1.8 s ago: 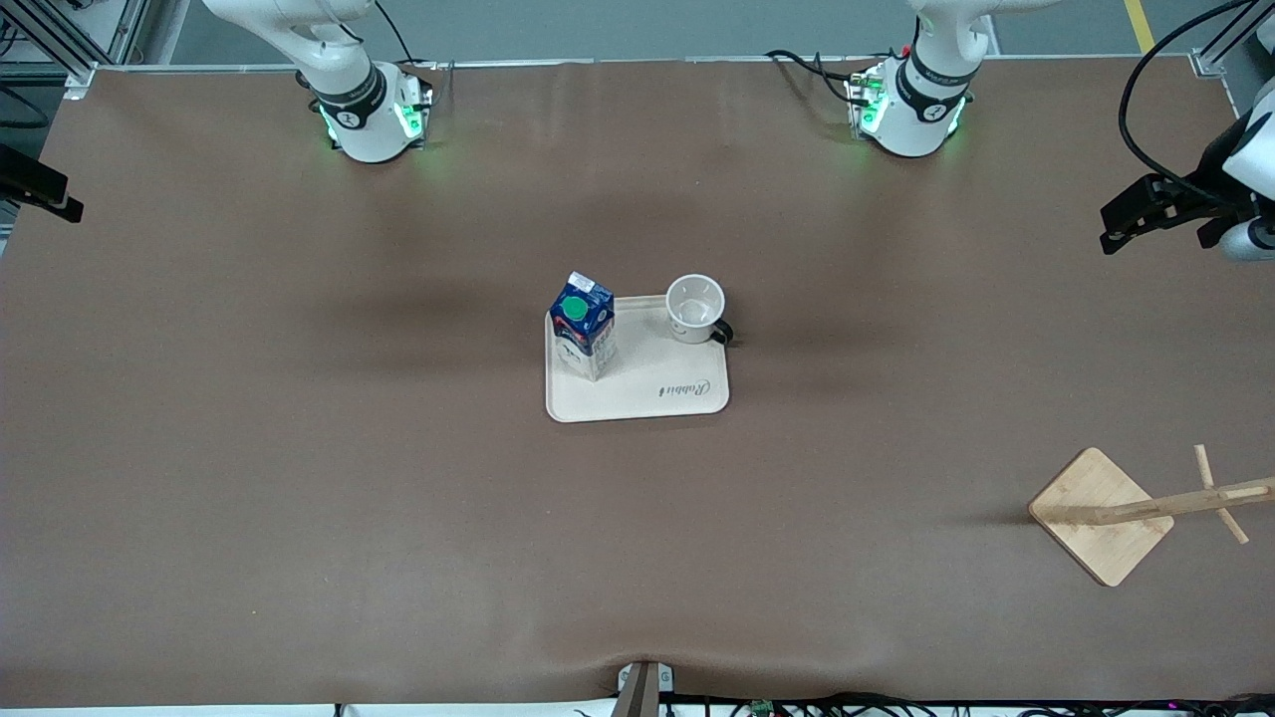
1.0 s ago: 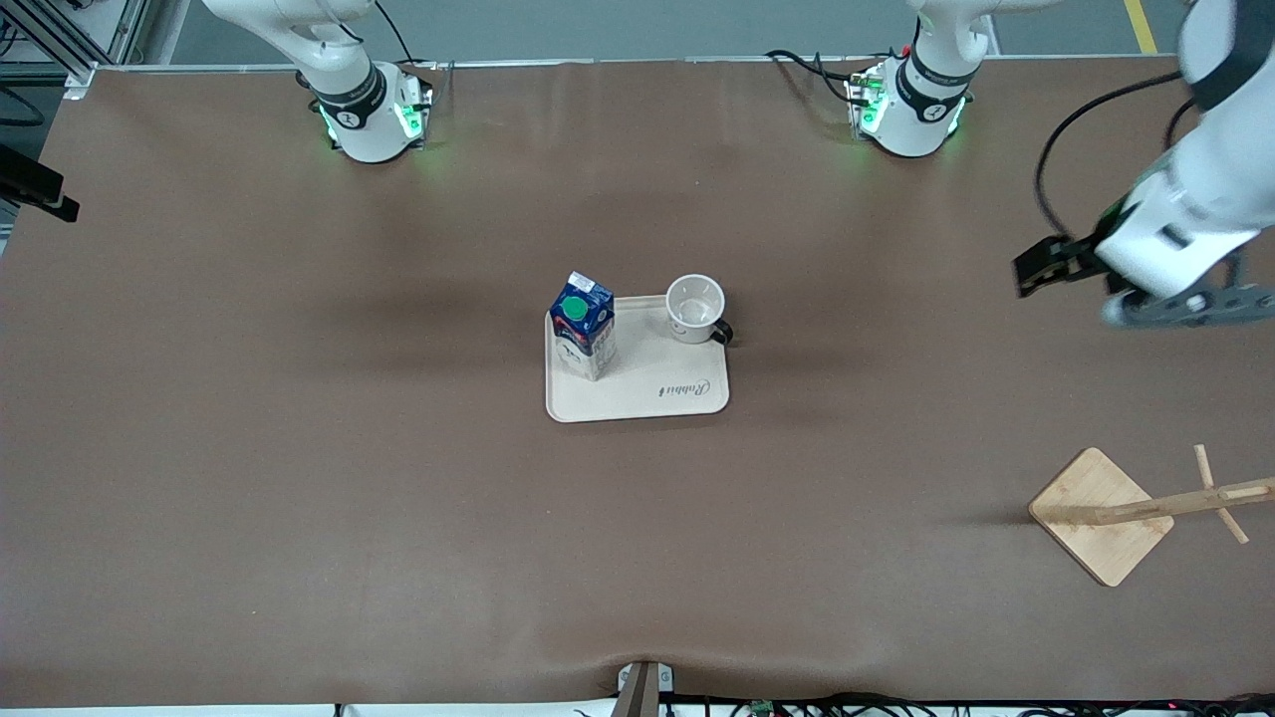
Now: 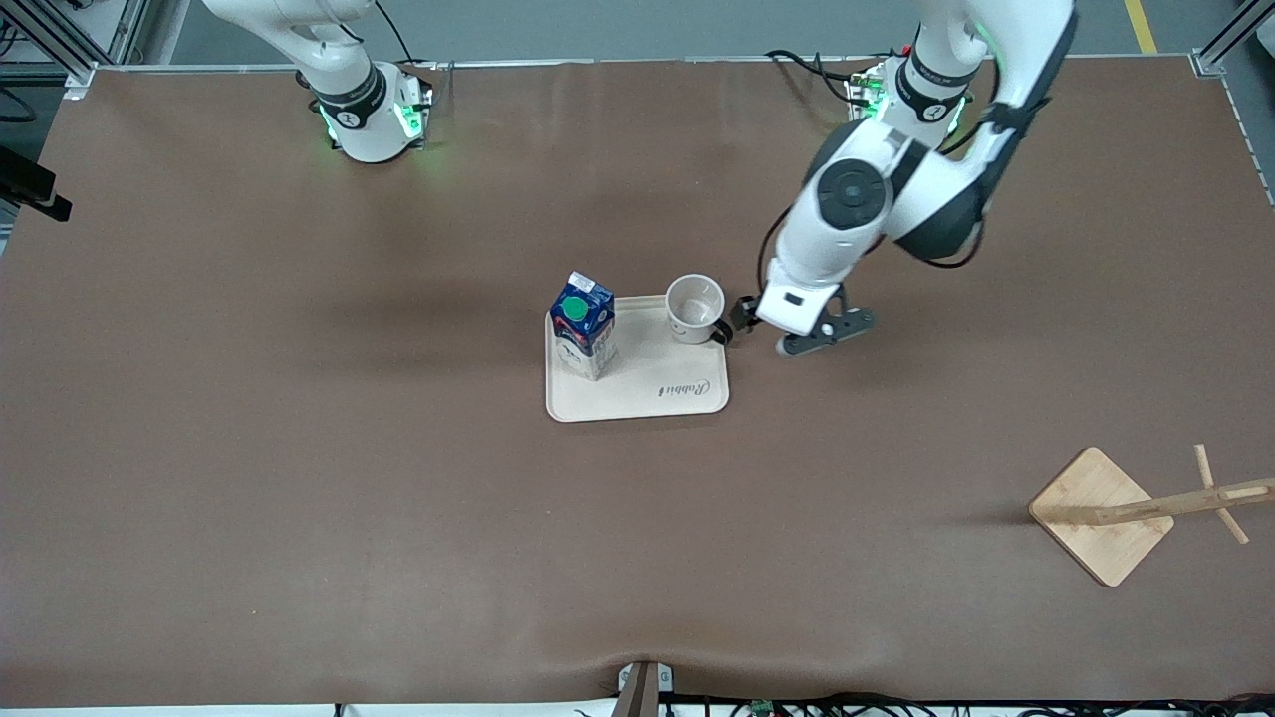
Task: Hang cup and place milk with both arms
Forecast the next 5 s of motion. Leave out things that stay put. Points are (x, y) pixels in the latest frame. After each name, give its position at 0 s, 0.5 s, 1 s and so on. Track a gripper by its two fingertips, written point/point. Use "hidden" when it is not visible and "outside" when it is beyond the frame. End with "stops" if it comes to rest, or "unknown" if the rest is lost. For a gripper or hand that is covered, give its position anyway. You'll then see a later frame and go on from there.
white smiley mug: (697, 311) (697, 311) (694, 320) (689, 330) (785, 370) (931, 389) (1064, 400) (1146, 412) (1169, 444) (1183, 461) (1191, 462)
robot's left gripper: (747, 323)/(798, 305) (701, 305)/(736, 286) (701, 292)/(715, 284) (710, 311)/(714, 309) (811, 346)/(815, 344) (976, 372)/(981, 370) (1108, 384)/(1114, 384) (1200, 391)/(1206, 390) (1199, 433)/(1203, 433) (1217, 446)/(1222, 446) (1224, 445)/(1228, 445)
robot's right gripper: outside/(66, 213) outside/(66, 214) outside/(68, 214) outside/(75, 226) outside/(76, 228) outside/(77, 238) (19, 272)/(110, 269) (20, 274)/(110, 272) (41, 308)/(128, 306) (65, 313)/(148, 307) (89, 312)/(157, 308)

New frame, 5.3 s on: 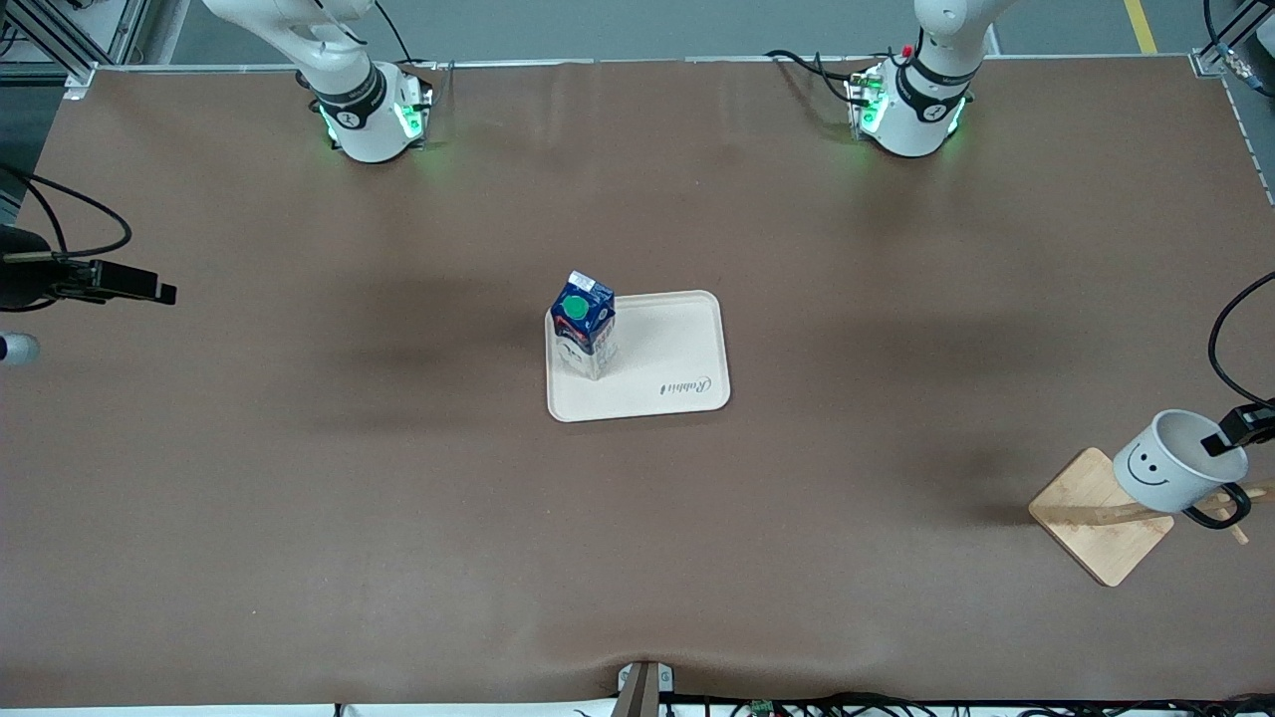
white smiley mug: (1181, 466) (1193, 494) (1202, 516) (1193, 490) (1194, 491) (1195, 504) (1199, 512) (1198, 509) (1197, 507) (1195, 504) (1193, 493)
blue and white milk carton: (584, 327) (584, 327) (584, 327) (584, 327) (584, 327) (584, 327) (586, 329) (566, 325) (547, 321) (527, 317) (398, 321)
robot's left gripper: (1209, 448)/(1216, 447) (1171, 442)/(1215, 432) (1120, 370)/(1191, 357) (1131, 309)/(1209, 296) (1086, 268)/(1172, 259) (1064, 255)/(1149, 247) stops
robot's right gripper: (109, 294)/(173, 296) (218, 282)/(285, 284) (315, 279)/(384, 283) (441, 279)/(504, 299) (524, 287)/(578, 317) (541, 284)/(594, 313) (552, 285)/(604, 312) (556, 288)/(605, 314) (572, 292)/(608, 312) (493, 286)/(527, 308) (332, 297)/(373, 308)

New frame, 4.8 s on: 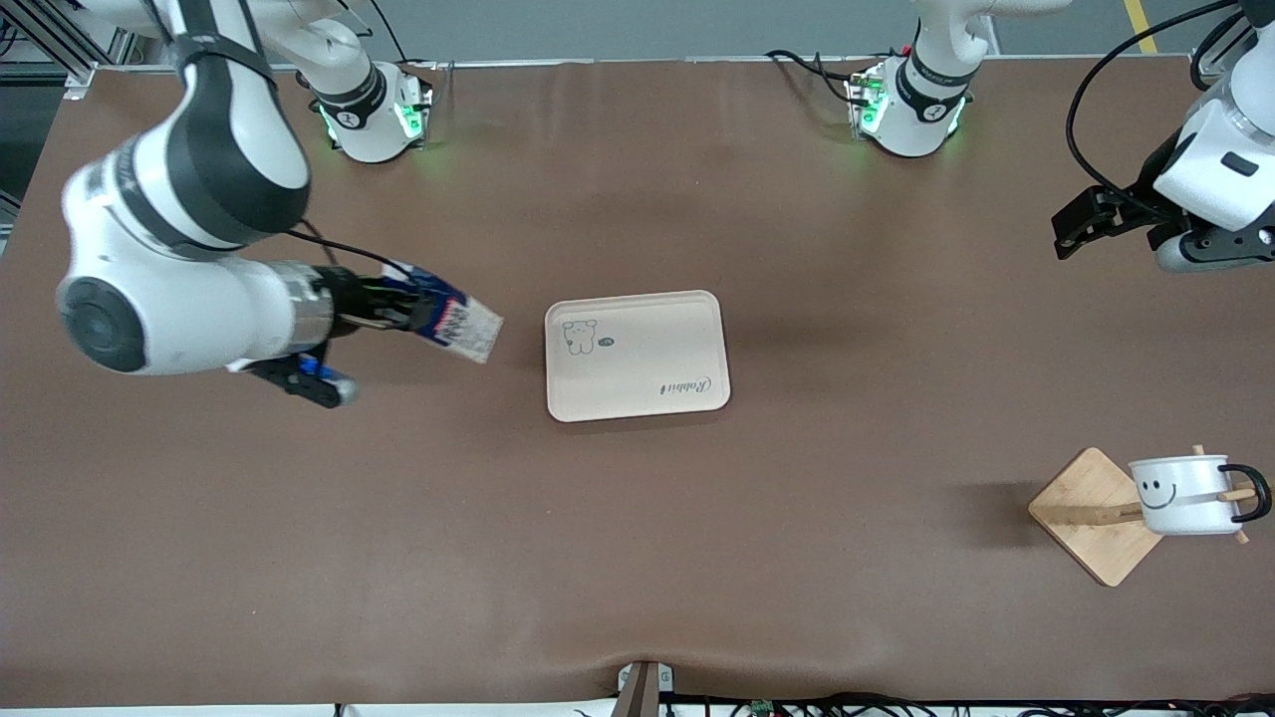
blue and white milk carton: (444, 315) (324, 332) (278, 330) (271, 322) (278, 316) (282, 305) stops
robot's right gripper: (393, 285)/(432, 300) (258, 313)/(298, 319) (215, 314)/(252, 314) (218, 305)/(254, 306) (224, 299)/(260, 302) (219, 298)/(273, 303) (220, 298)/(274, 302) (182, 305)/(241, 310) (21, 351)/(101, 356) (31, 284)/(123, 284) (24, 236)/(111, 238)

